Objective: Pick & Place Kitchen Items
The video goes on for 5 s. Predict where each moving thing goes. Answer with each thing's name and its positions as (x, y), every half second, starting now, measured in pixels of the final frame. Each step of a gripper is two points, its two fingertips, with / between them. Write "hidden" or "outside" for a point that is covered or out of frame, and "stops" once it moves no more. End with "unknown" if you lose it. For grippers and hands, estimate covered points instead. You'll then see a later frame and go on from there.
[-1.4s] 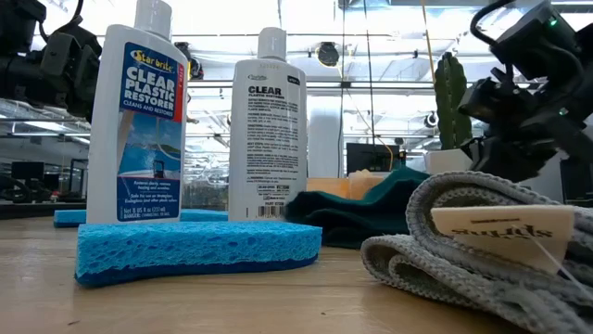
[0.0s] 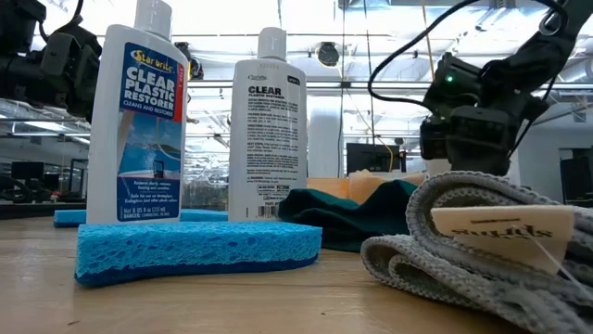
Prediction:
dark green cloth: (371, 216) (366, 217) (373, 204) (382, 187) (392, 170) (406, 141) (384, 86) (374, 95) (358, 83) (367, 88) (403, 122)
robot's right gripper: (452, 190)/(455, 216) (452, 198)/(449, 221) (447, 216)/(444, 223) (432, 189)/(432, 189) (417, 89)/(417, 89) (424, 41)/(424, 41) outside (391, 38)/(391, 38) (369, 32)/(369, 32) (383, 41)/(383, 41) (402, 73)/(402, 73)

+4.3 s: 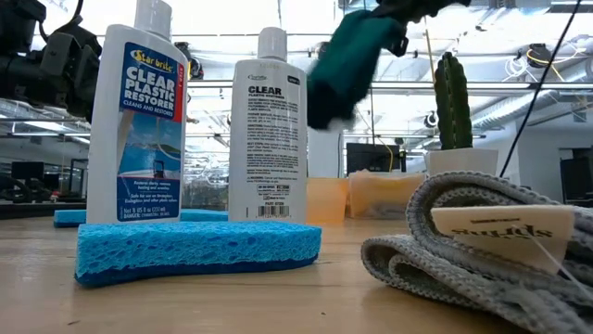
dark green cloth: (347, 71) (397, 113) (391, 125) (374, 128) (371, 127) (369, 126) (370, 130) (378, 141) (375, 148) (363, 145) (362, 136)
robot's right gripper: (370, 22)/(370, 22) (408, 79)/(408, 79) (384, 63)/(384, 63) (373, 87)/(373, 87) (377, 95)/(377, 95) (377, 100)/(377, 100) (372, 82)/(372, 82) (372, 92)/(372, 92) (374, 112)/(374, 112) (365, 113)/(365, 113) (370, 91)/(370, 91)

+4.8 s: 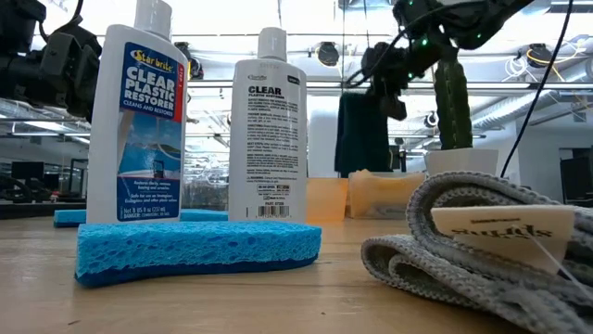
dark green cloth: (362, 139) (362, 131) (362, 130) (364, 144) (368, 147) (377, 145) (387, 147) (397, 149) (406, 150) (391, 155) (384, 162)
robot's right gripper: (368, 100)/(368, 100) (374, 89)/(374, 89) (372, 101)/(372, 101) (372, 106)/(372, 106) (374, 111)/(374, 111) (390, 106)/(390, 106) (399, 111)/(399, 111) (410, 113)/(410, 113) (418, 114)/(418, 114) (387, 127)/(387, 127) (379, 151)/(379, 151)

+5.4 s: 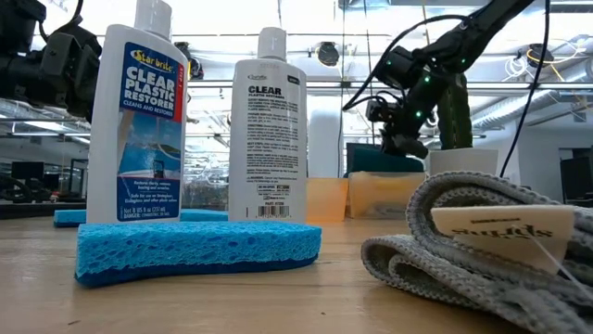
dark green cloth: (383, 166) (372, 143) (367, 138) (370, 131) (375, 136) (379, 144) (387, 148) (385, 152) (377, 159) (379, 172) (378, 172)
robot's right gripper: (377, 162)/(377, 162) (371, 105)/(371, 105) (374, 88)/(374, 88) (376, 90)/(376, 90) (377, 93)/(377, 93) (383, 111)/(383, 111) (402, 117)/(402, 117) (398, 122)/(398, 122) (376, 143)/(376, 143) (375, 166)/(375, 165) (375, 128)/(376, 117)

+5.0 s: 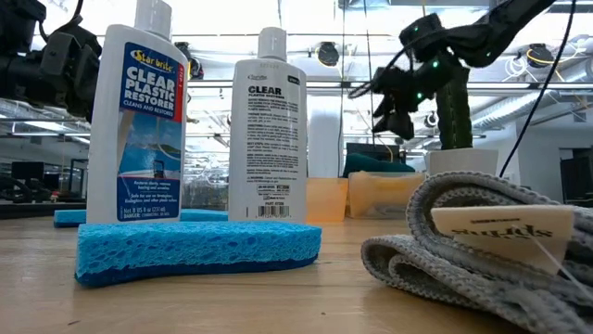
dark green cloth: (378, 172) (378, 172) (379, 178) (380, 182) stops
robot's right gripper: (375, 128)/(376, 117) (376, 127)/(376, 127) (376, 176)/(376, 176) (383, 180)/(383, 180) (367, 166)/(367, 166) (366, 194)/(366, 194) (369, 130)/(369, 130) (417, 76)/(414, 83) (591, 28)/(545, 97) outside/(556, 66) outside

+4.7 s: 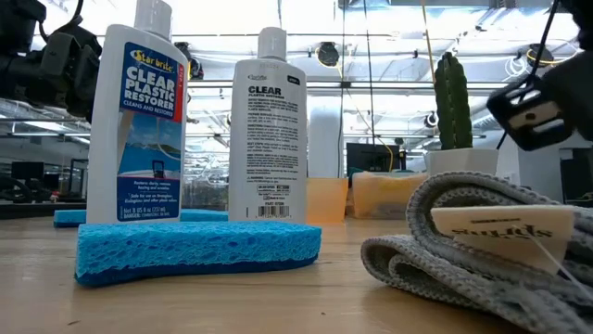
gray towel with tags: (500, 252) (484, 243) (468, 235) (461, 232) (461, 232) (461, 232) (456, 220) (398, 149) (366, 105) (374, 120) (366, 142)
robot's right gripper: outside (572, 192)/(571, 192) (441, 115)/(439, 117) (487, 124)/(497, 159) (504, 166)/(518, 205) (508, 201)/(514, 215) (462, 151)/(462, 151) (404, 65)/(404, 65) (373, 47)/(373, 47) (388, 92)/(388, 92) (373, 121)/(373, 121)

